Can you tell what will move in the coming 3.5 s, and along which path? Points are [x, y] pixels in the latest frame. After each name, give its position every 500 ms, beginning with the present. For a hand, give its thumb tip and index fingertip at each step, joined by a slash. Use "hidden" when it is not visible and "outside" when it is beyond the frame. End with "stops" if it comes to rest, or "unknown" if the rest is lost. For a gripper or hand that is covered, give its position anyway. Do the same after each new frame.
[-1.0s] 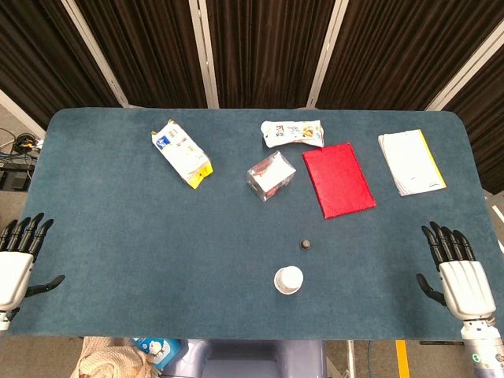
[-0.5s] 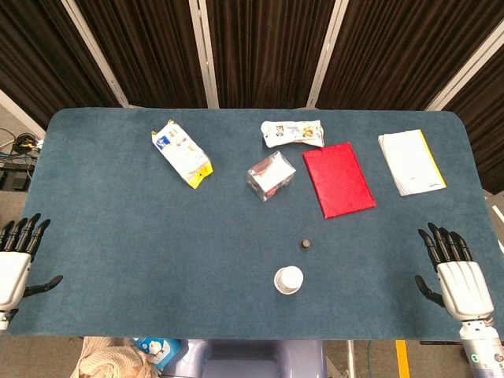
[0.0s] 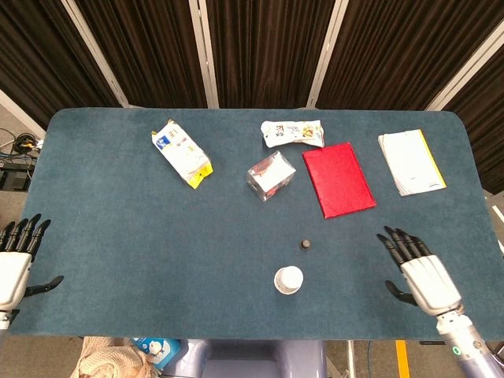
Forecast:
white paper cup: [288, 280] [288, 280] [288, 280] [288, 282] [293, 275] [308, 249] [310, 247] [309, 239]
right robot hand: [387, 282]/[377, 235] [333, 294]/[312, 252] [307, 296]/[285, 257] [299, 296]/[283, 266] [300, 285]/[289, 259] [315, 260]/[306, 234] [316, 258]/[310, 232] [324, 252]/[314, 216]

